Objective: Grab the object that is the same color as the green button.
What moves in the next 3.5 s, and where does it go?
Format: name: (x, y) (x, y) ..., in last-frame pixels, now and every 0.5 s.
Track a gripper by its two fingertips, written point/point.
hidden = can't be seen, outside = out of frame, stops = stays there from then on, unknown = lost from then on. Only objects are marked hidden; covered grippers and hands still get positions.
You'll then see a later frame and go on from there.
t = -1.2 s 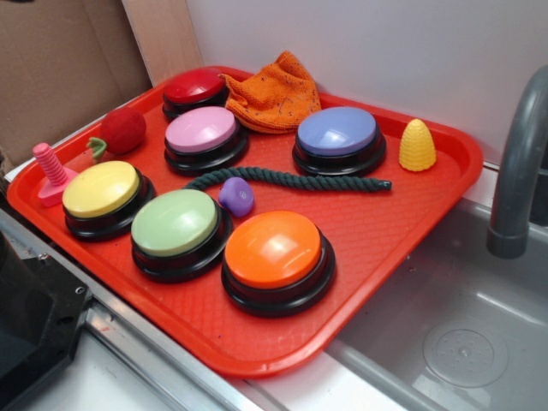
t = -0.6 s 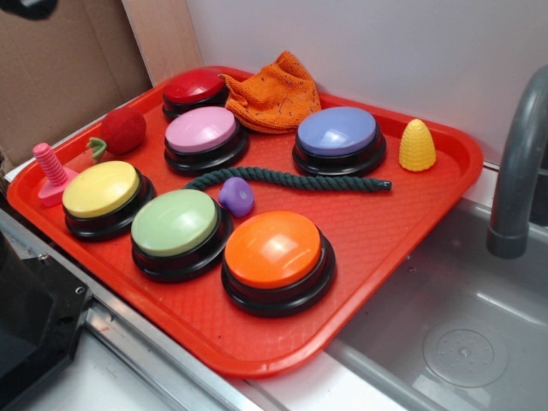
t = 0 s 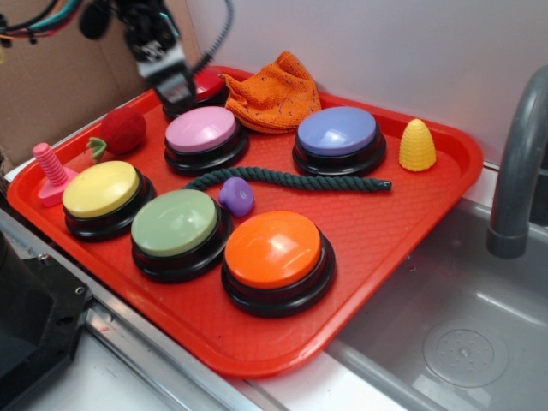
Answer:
dark green rope: (252, 174) (252, 174) (252, 174) (252, 174) (253, 173) (253, 173) (243, 170) (208, 107)
small purple toy: (236, 197) (236, 197) (236, 197) (236, 197) (236, 197) (236, 197) (231, 198) (231, 186)
robot's right gripper: (170, 49)/(186, 91) (264, 104)/(264, 147) (287, 141)/(286, 181) (284, 160)/(283, 199) (285, 168)/(285, 196) (284, 176)/(284, 191) (276, 185)/(276, 197) (227, 112)/(236, 119)

